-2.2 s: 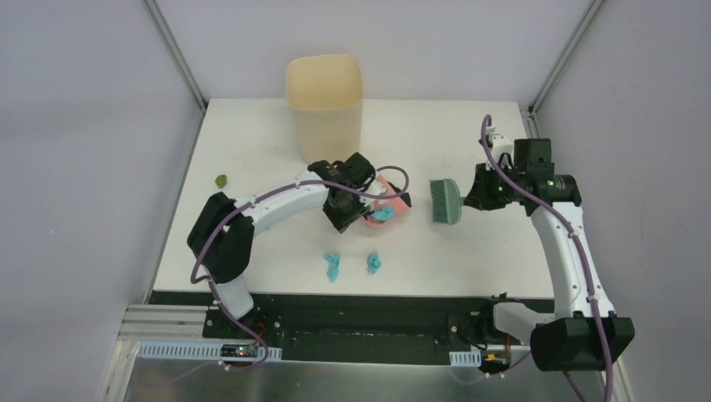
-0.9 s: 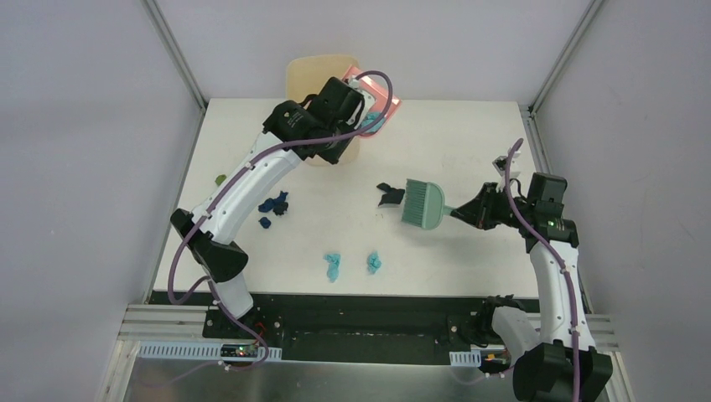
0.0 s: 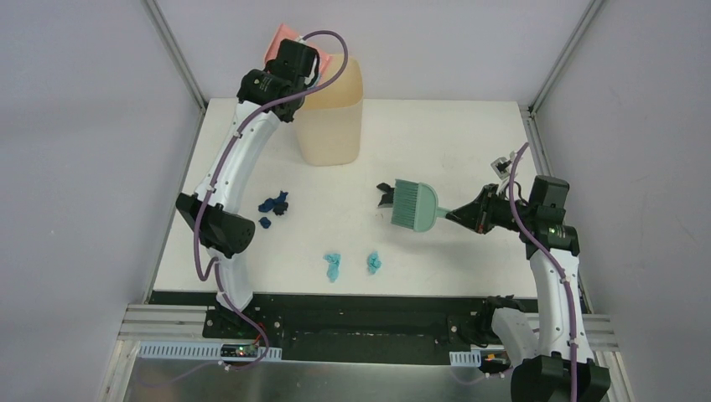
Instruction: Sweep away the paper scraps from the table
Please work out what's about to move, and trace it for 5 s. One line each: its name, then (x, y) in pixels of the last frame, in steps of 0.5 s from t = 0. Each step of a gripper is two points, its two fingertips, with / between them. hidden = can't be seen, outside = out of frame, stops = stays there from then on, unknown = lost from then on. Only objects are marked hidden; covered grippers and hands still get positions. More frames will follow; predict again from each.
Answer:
pink dustpan: (295, 57) (297, 43) (310, 46) (316, 53) (313, 51) (304, 48) (304, 59) (310, 101) (330, 165) stops
green hand brush: (419, 208) (419, 208) (419, 209) (419, 209) (420, 209) (420, 209) (421, 209) (417, 211) (391, 227) (351, 256) (364, 243)
long light blue paper scrap: (332, 265) (332, 265) (332, 265) (332, 265) (332, 265) (332, 265) (332, 265) (332, 265) (332, 265) (332, 263) (345, 241)
robot's left gripper: (267, 104)/(276, 109) (262, 80)/(268, 87) (269, 66)/(271, 74) (271, 64)/(273, 71) (274, 68)/(275, 76) (256, 68)/(258, 75) (256, 84)/(263, 91) (291, 152)/(300, 157) (300, 202)/(308, 206) (296, 204)/(304, 208) (295, 206)/(303, 210)
robot's right gripper: (448, 214)/(448, 214) (449, 215)/(449, 215) (449, 215)/(449, 215) (449, 216)/(449, 216) (450, 216)/(450, 216) (450, 217)/(450, 216) (450, 216)/(451, 216) (451, 216)/(451, 216) (421, 219)/(422, 219) (365, 243)/(366, 243) (381, 225)/(381, 225)

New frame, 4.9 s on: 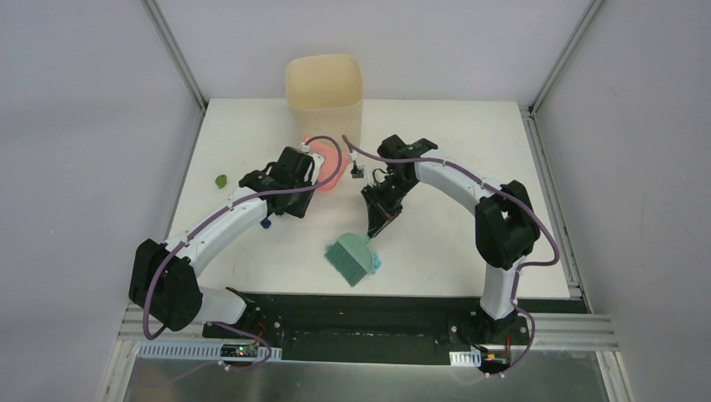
pink dustpan: (324, 165) (316, 163) (283, 145) (263, 138) (262, 137) (300, 157) (338, 184) (343, 215) (346, 235) (351, 234) (346, 225)
green hand brush: (354, 255) (374, 222) (356, 223) (308, 200) (321, 190) (381, 177) (433, 148) (430, 140) (416, 144) (413, 154) (408, 166)
long dark blue paper scrap: hidden hidden hidden hidden (311, 187) (362, 170) (408, 158) (409, 159) (409, 159) (409, 161) (398, 176)
large black paper scrap: hidden (390, 195) (390, 195) (390, 195) (390, 195) (403, 200) (413, 203) stops
long light blue paper scrap: (333, 255) (365, 218) stops
small light blue paper scrap: (374, 262) (397, 243) stops
robot's left gripper: (294, 205)/(302, 209) (296, 207)/(304, 211) (270, 191)/(279, 193) (252, 185)/(262, 186) (254, 185)/(264, 186) (280, 195)/(289, 197) (301, 216)/(308, 222) (302, 245)/(308, 251) (304, 249)/(309, 256) (307, 243)/(312, 250) (302, 240)/(307, 247)
robot's right gripper: (372, 235)/(372, 235) (397, 207)/(397, 207) (383, 214)/(384, 214) (324, 180)/(325, 180) (329, 192)/(329, 192) (425, 176)/(426, 176) (453, 149)/(453, 149) (456, 138)/(457, 137) (420, 143)/(420, 142) (419, 152)/(420, 151) (417, 163)/(417, 163)

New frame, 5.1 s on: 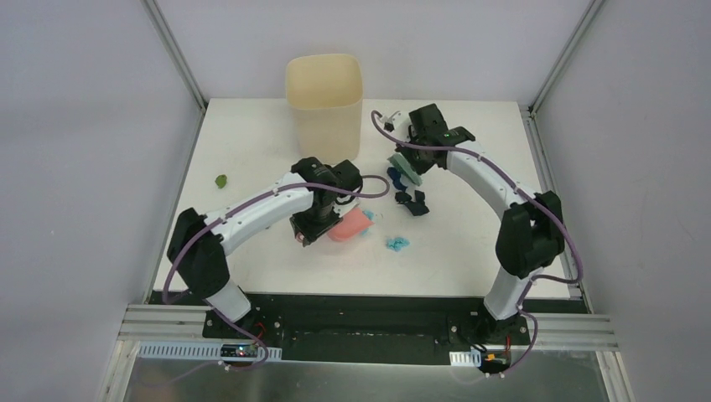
pink dustpan: (345, 223) (334, 210) (338, 219) (354, 230) (361, 226) (367, 222) (365, 222) (355, 225) (349, 229) (354, 237) (362, 248)
green hand brush: (407, 168) (366, 186) (372, 212) (408, 156) (401, 170) (393, 185) (394, 202) (402, 220) (409, 231) (414, 210) (421, 191)
long dark blue paper scrap: (397, 179) (390, 187) (387, 184) (387, 184) (380, 199) (374, 214) (368, 223) (362, 226) (358, 229) (363, 238) (371, 249)
long light blue paper scrap: (366, 220) (364, 222) hidden (383, 204) (376, 213) (369, 222) (360, 227) (350, 230) (344, 233) (349, 242) (357, 252)
small light blue paper scrap: (397, 243) (397, 243) (397, 243) (397, 243) (397, 243) (397, 243) hidden hidden hidden (400, 232) (404, 226)
robot's left gripper: (299, 236)/(305, 243) (287, 228)/(293, 235) (291, 233)/(297, 240) (310, 234)/(315, 242) (323, 240)/(328, 247) (323, 233)/(328, 238) (326, 233)/(330, 240) (306, 241)/(311, 249) (301, 239)/(306, 247) (307, 247)/(312, 255) (312, 259)/(316, 267)
robot's right gripper: (415, 167)/(415, 166) (387, 179)/(387, 179) (391, 191)/(391, 191) (424, 149)/(424, 149) (416, 161)/(417, 161) (393, 183)/(393, 183) (428, 166)/(428, 166) (429, 191)/(429, 191) (431, 219)/(431, 218) (433, 199)/(433, 199) (454, 175)/(454, 175)

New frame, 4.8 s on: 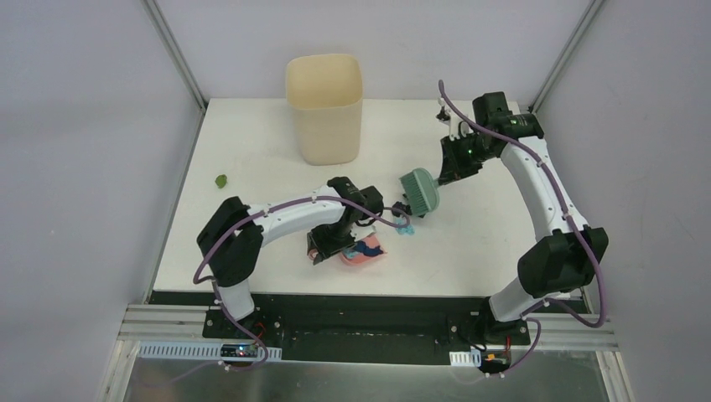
pink dustpan: (359, 248) (370, 248) (380, 248) (387, 238) (394, 224) (397, 210) (398, 191) (390, 147) (353, 105) (310, 65) (306, 54)
green hand brush: (422, 190) (417, 192) (410, 204) (410, 206) (419, 192) (435, 203) (444, 215) (420, 231) (413, 224) stops
long dark blue paper scrap: (368, 249) (378, 249) (386, 249) (394, 241) (403, 228) (406, 215) (407, 197) (398, 159) (362, 117) (331, 78) hidden
large black paper scrap: (407, 208) (405, 208) (404, 208) hidden hidden hidden (404, 189) hidden hidden hidden hidden
long light blue paper scrap: (353, 252) (364, 253) (374, 253) (382, 244) (390, 232) (391, 220) (391, 205) (384, 168) (352, 127) hidden hidden
small light blue paper scrap: (404, 225) (404, 227) (400, 236) (397, 236) (400, 222) (403, 210) (404, 195) (391, 156) (359, 110) hidden hidden
robot's left gripper: (311, 254)/(315, 262) (320, 256)/(324, 264) (332, 252)/(336, 260) (338, 247)/(342, 255) (347, 232)/(351, 240) (348, 231)/(352, 239) (348, 209)/(352, 218) (338, 177)/(344, 185) (306, 145)/(314, 152) (266, 113)/(275, 119) (264, 79)/(269, 87)
robot's right gripper: (442, 182)/(442, 181) (455, 173)/(455, 173) (419, 198)/(419, 198) (425, 199)/(426, 199) (438, 183)/(438, 183) (452, 168)/(453, 168) (461, 214)/(461, 214) (442, 230)/(443, 230) stops

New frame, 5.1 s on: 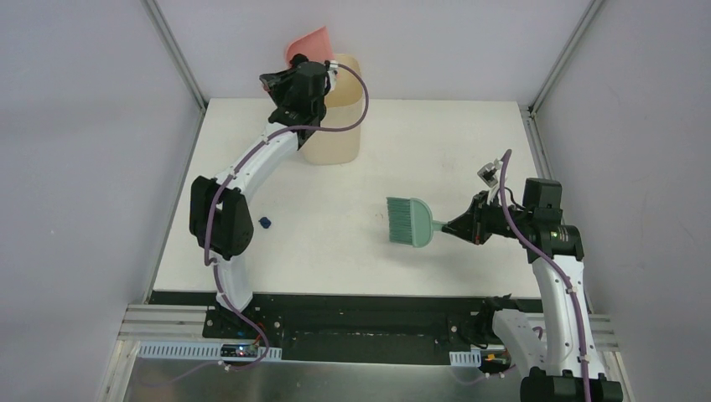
pink dustpan: (308, 53) (309, 54) (308, 54) (291, 32) (276, 131) (234, 133) (203, 132) (205, 130) (208, 130) (204, 129) (211, 129)
green hand brush: (413, 222) (413, 222) (413, 222) (413, 222) (375, 216) (295, 200) (245, 173) (226, 177) (242, 178) (281, 206) (336, 208)
green paper scrap: hidden hidden hidden hidden (221, 181) hidden hidden hidden hidden (261, 204) (316, 215)
robot's left gripper: (263, 74)/(266, 82) (262, 63)/(263, 71) (261, 64)/(262, 72) (247, 81)/(257, 87) (257, 180)/(267, 183) (234, 179)/(245, 179) (212, 178)/(222, 176) (217, 176)/(227, 174) (219, 175)/(229, 173) (219, 173)/(229, 171) (225, 173)/(235, 172)
robot's right gripper: (444, 227)/(444, 227) (443, 227)/(444, 227) (443, 227)/(444, 227) (443, 227)/(443, 227) (407, 215)/(407, 215) (320, 194)/(320, 194) (260, 170)/(260, 170) (244, 179)/(245, 179) (260, 183)/(260, 183) (300, 201)/(301, 201) (355, 202)/(356, 202)

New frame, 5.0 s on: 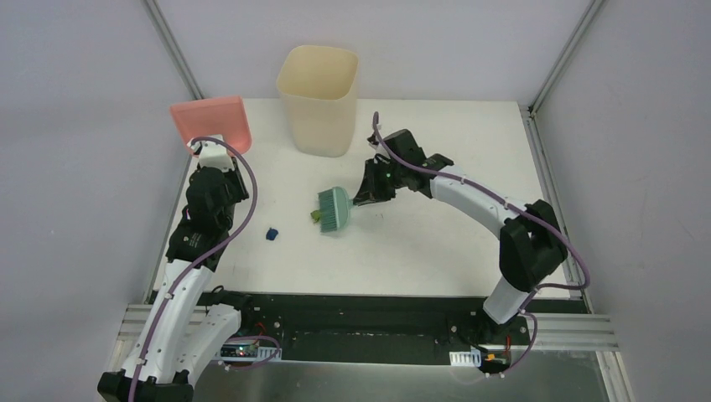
pink dustpan: (211, 129) (213, 129) (217, 129) (217, 129) (223, 129) (266, 137) (329, 173) (361, 224) (375, 237) stops
green hand brush: (337, 208) (277, 229) (249, 228) (278, 225) (330, 214) (399, 206) (436, 178) (441, 179) (452, 186) (457, 174) (443, 163)
green paper scrap: (317, 215) (253, 251) hidden (268, 213) (308, 200) (384, 194) (412, 193) stops
small dark blue paper scrap: (272, 233) hidden (272, 233) hidden hidden hidden (408, 225) stops
robot's left gripper: (225, 173)/(235, 171) (227, 173)/(237, 171) (229, 173)/(239, 172) (230, 173)/(240, 172) (232, 173)/(242, 172) (267, 180)/(277, 181) (301, 216)/(309, 221) (322, 248)/(327, 255) (332, 255)/(337, 262) (335, 255)/(340, 261) (334, 248)/(338, 255)
robot's right gripper: (355, 203)/(355, 203) (301, 215)/(302, 215) (269, 216)/(269, 216) (273, 231)/(273, 231) (354, 204)/(354, 205) (425, 202)/(425, 203) (460, 173)/(460, 174) (459, 170)/(460, 171) (470, 183)/(471, 183) (473, 176)/(474, 176) (450, 155)/(451, 154)

